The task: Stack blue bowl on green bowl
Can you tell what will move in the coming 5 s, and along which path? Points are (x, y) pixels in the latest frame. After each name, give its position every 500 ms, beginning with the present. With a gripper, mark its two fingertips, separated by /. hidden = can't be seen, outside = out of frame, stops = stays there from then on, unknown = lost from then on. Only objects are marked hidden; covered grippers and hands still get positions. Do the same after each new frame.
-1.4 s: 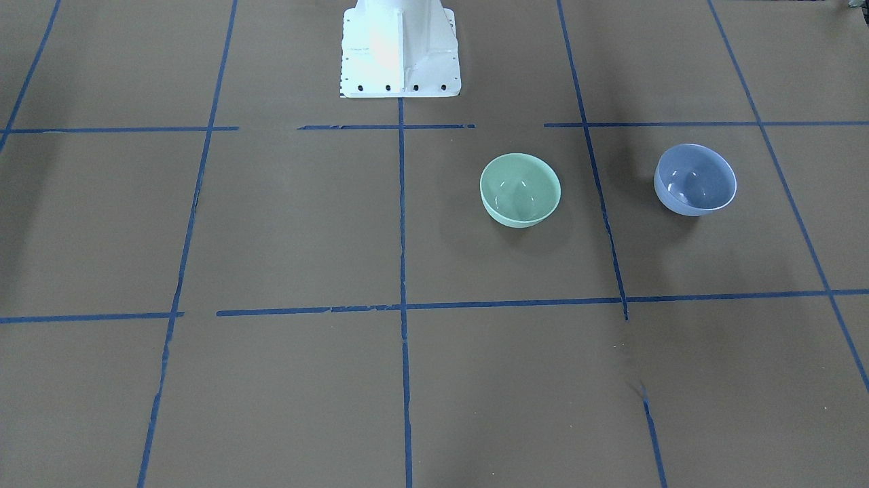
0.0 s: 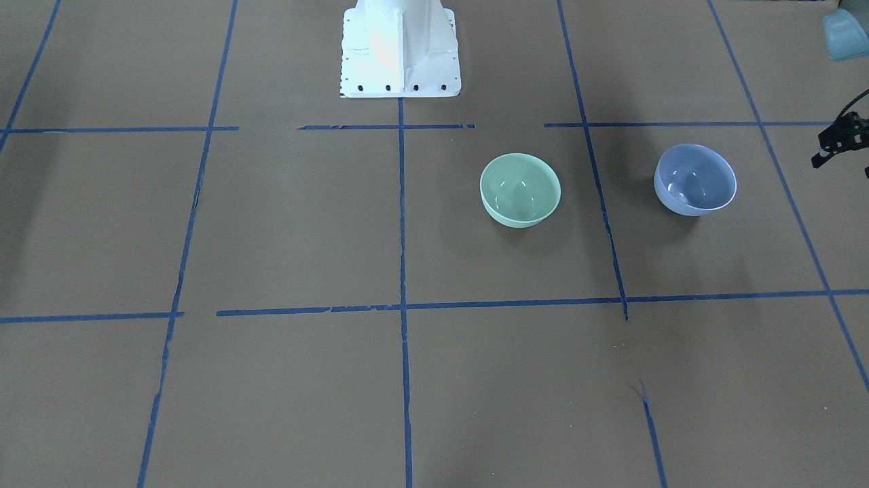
blue bowl: (695, 180) (695, 180) (693, 179) (691, 179) (688, 178) (631, 178) (573, 178) (524, 178) (521, 183) stops
robot's left gripper: (866, 177)/(817, 166) (775, 185)/(733, 181) (745, 187)/(712, 186) (731, 185)/(729, 185) (726, 178)/(724, 178) (684, 162)/(682, 162) (582, 158)/(580, 158) (559, 168)/(557, 168) (554, 173)/(553, 174) (556, 176)/(554, 177) (575, 165)/(541, 175)

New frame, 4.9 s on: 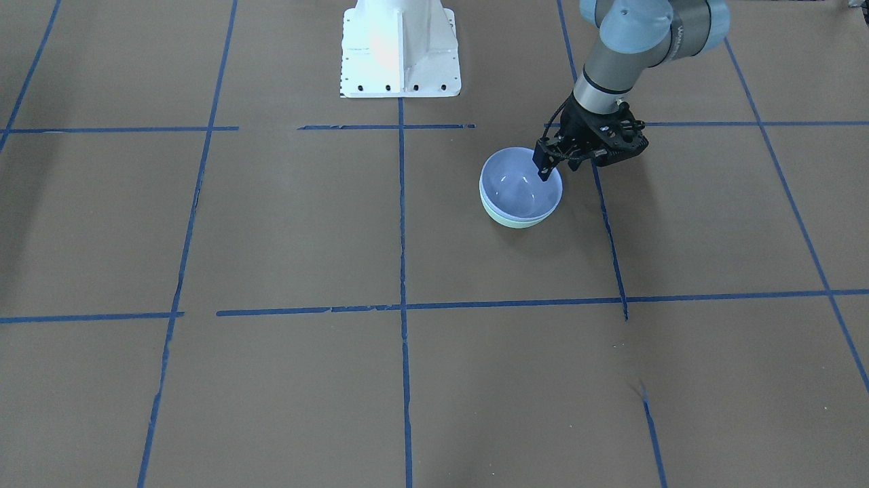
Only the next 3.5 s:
robot's left gripper: (568, 170)/(544, 177) (624, 166)/(579, 170) (767, 174)/(713, 165) outside/(863, 144) outside stops

